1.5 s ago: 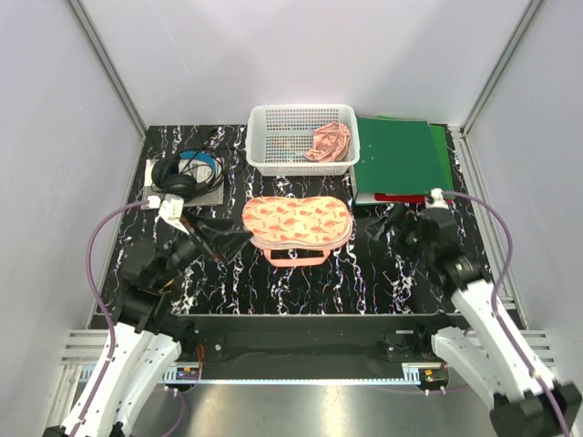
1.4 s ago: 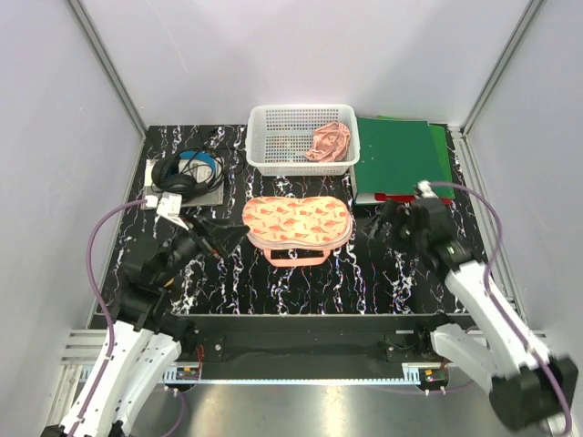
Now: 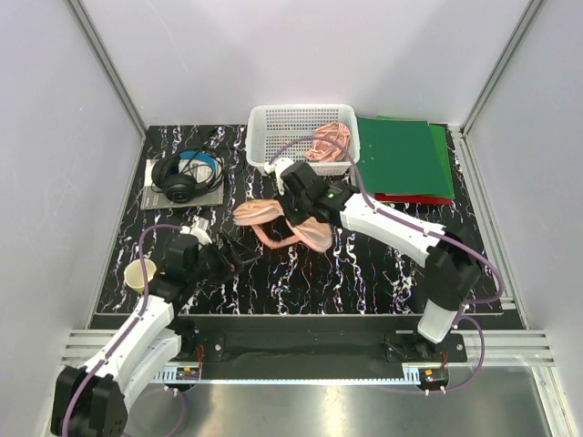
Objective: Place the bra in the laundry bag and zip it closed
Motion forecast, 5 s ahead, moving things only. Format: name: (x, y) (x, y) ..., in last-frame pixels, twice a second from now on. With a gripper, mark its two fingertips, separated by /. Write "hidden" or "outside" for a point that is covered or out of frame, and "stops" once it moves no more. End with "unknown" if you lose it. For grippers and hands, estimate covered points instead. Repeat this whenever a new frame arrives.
peach floral laundry bag: (284, 225) (281, 239) (278, 253) (282, 261) (288, 263) (291, 265) stops
robot's left gripper: (243, 268)/(258, 254) (252, 265)/(263, 252) (251, 261)/(255, 254) (252, 250)/(252, 250) (255, 254)/(255, 254) (231, 258)/(232, 257) (225, 266)/(226, 265) (229, 268)/(234, 264) (248, 261)/(254, 256) (249, 243)/(260, 237) (234, 266)/(240, 258)
robot's right gripper: (287, 216)/(287, 216) (277, 235)/(277, 235) (276, 248)/(276, 248) (279, 256)/(279, 256) (275, 263)/(289, 257) (260, 264)/(271, 257) (261, 263)/(265, 260) (263, 266)/(263, 266) (296, 224)/(296, 224) (318, 246)/(326, 244) (267, 271)/(274, 267)

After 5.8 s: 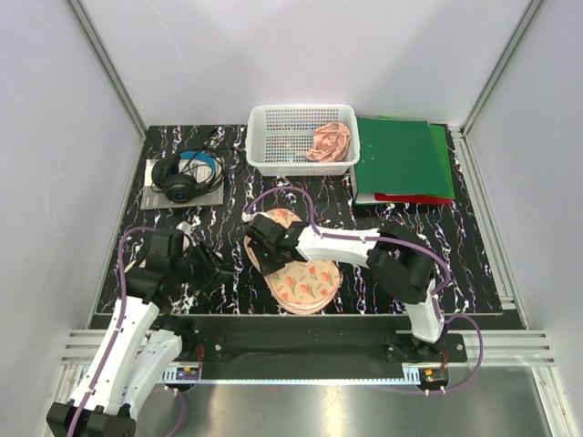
peach floral laundry bag: (293, 263) (291, 260) (305, 261) (319, 261) stops
pink satin bra: (329, 143) (329, 143) (329, 143) (329, 143) (328, 144) (328, 145) (326, 144) (328, 140) (330, 162) (329, 206) (329, 251)
robot's left gripper: (227, 278)/(235, 271) (234, 273)/(241, 267) (262, 264)/(269, 259) (264, 250)/(272, 247) (259, 246)/(268, 244) (275, 236)/(282, 234) (277, 245)/(284, 244) (273, 246)/(280, 244) (266, 233)/(275, 231) (251, 225)/(265, 221) (278, 253)/(290, 252)
robot's right gripper: (264, 272)/(265, 271) (273, 245)/(273, 245) (353, 245)/(353, 245) (350, 172)/(375, 175) (329, 133)/(345, 136) (330, 144)/(348, 144) (331, 154)/(344, 151) (338, 141)/(338, 141) (329, 95)/(329, 95) (307, 217)/(318, 216) (317, 250)/(334, 249)

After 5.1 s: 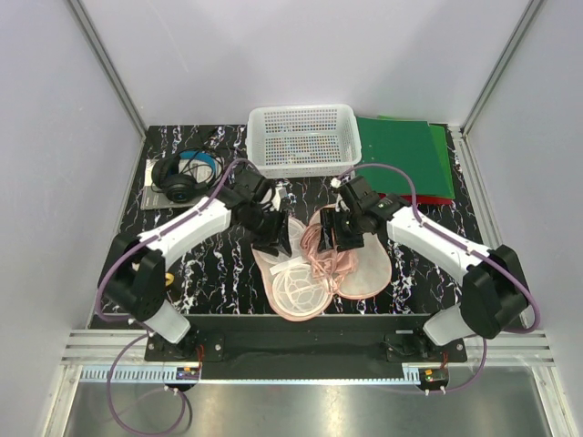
pink satin bra: (329, 256) (329, 255) (330, 254) (331, 254) (328, 246) (325, 242) (320, 248) (317, 250) (302, 255) (304, 265) (304, 264)
robot's left gripper: (279, 254)/(291, 253) (291, 240)/(301, 238) (296, 241)/(307, 238) (309, 234)/(312, 233) (309, 230)/(309, 230) (304, 234)/(304, 234) (289, 252)/(289, 252) (283, 252)/(283, 252) (277, 250)/(277, 250) (276, 251)/(276, 250) (274, 236)/(286, 232)
robot's right gripper: (319, 250)/(336, 249) (329, 237)/(341, 238) (338, 236)/(348, 236) (336, 225)/(336, 225) (335, 214)/(336, 214) (330, 217)/(350, 218) (317, 231)/(336, 230) (322, 230)/(323, 230) (314, 294)/(332, 288) (314, 263)/(336, 266) (324, 266)/(344, 270)

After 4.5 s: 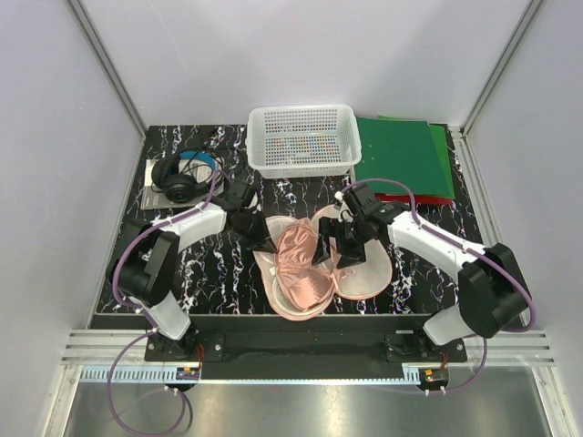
robot's left gripper: (276, 251)/(276, 250) (274, 236)/(286, 232) (276, 239)/(276, 239) (262, 242)/(265, 240) (259, 239)/(270, 235) (260, 239)/(268, 237) (252, 247)/(265, 244) (258, 250)/(270, 247) (259, 250)/(272, 247) (254, 243)/(269, 240) (269, 248)/(281, 246)
robot's right gripper: (314, 263)/(336, 266) (324, 266)/(344, 270) (325, 245)/(328, 245) (319, 247)/(328, 247) (309, 231)/(328, 228) (314, 248)/(322, 247) (315, 247)/(332, 245) (307, 278)/(310, 278) (303, 284)/(306, 283) (330, 243)/(356, 249) (377, 274)/(397, 288)

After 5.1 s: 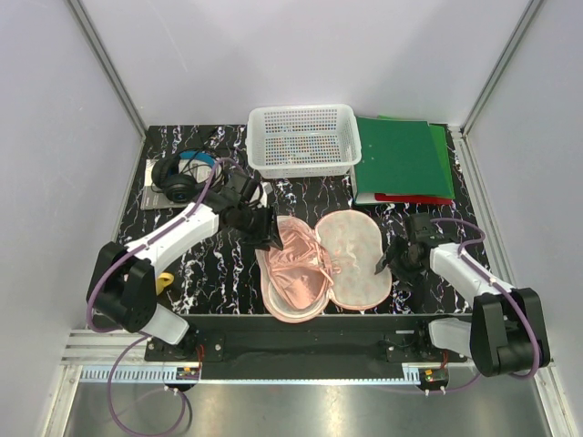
peach floral laundry bag: (322, 265) (319, 262) (310, 258) (301, 260) (299, 261) (291, 268) (269, 267) (261, 264) (261, 262) (264, 257) (274, 248)
pink satin bra: (298, 263) (298, 263) (299, 263) (298, 264) (295, 265) (290, 267) (269, 266) (261, 263) (261, 261) (264, 256) (274, 247)
robot's left gripper: (271, 249)/(282, 247) (294, 234)/(306, 233) (312, 227)/(330, 219) (308, 237)/(328, 226) (298, 247)/(298, 247) (268, 272)/(268, 272) (243, 269)/(245, 269) (240, 263)/(243, 262) (242, 262)/(245, 262) (233, 248)/(253, 247) (231, 235)/(252, 234)
robot's right gripper: (377, 273)/(395, 286) (386, 271)/(386, 271) (351, 255)/(351, 255) (320, 259)/(320, 259) (306, 267)/(310, 267) (315, 257)/(324, 260) (306, 260)/(324, 265) (285, 258)/(302, 265) (271, 271)/(284, 282) (268, 266)/(274, 273) (285, 253)/(289, 258)

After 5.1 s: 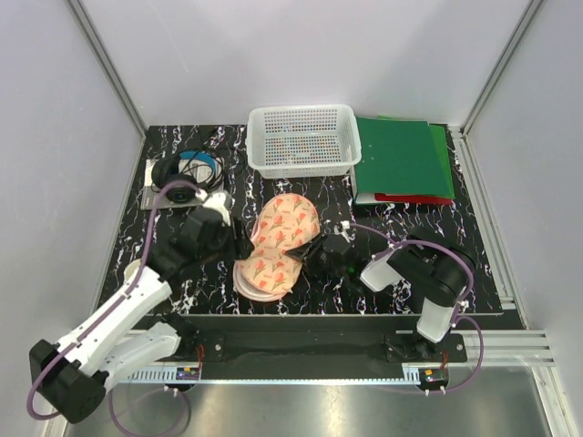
peach floral laundry bag: (276, 247) (289, 239) (285, 239) (288, 226) (280, 226) (281, 224) (283, 221) stops
pink satin bra: (276, 246) (289, 239) (285, 239) (288, 226) (280, 226) (281, 224) (283, 221) stops
robot's left gripper: (235, 247)/(254, 246) (270, 290)/(280, 291) (260, 296)/(279, 292) (249, 268)/(264, 265) (254, 286)/(267, 284) (262, 281)/(276, 279) (265, 269)/(281, 268) (272, 262)/(280, 262) (274, 265)/(275, 265) (266, 265)/(276, 263) (261, 261)/(272, 259)
robot's right gripper: (287, 252)/(292, 258) (298, 246)/(302, 253) (295, 246)/(301, 255) (279, 249)/(290, 262) (267, 252)/(275, 259) (268, 251)/(274, 259) (268, 249)/(273, 257) (269, 246)/(273, 254) (270, 248)/(273, 256) (266, 241)/(269, 250) (266, 239)/(268, 248)

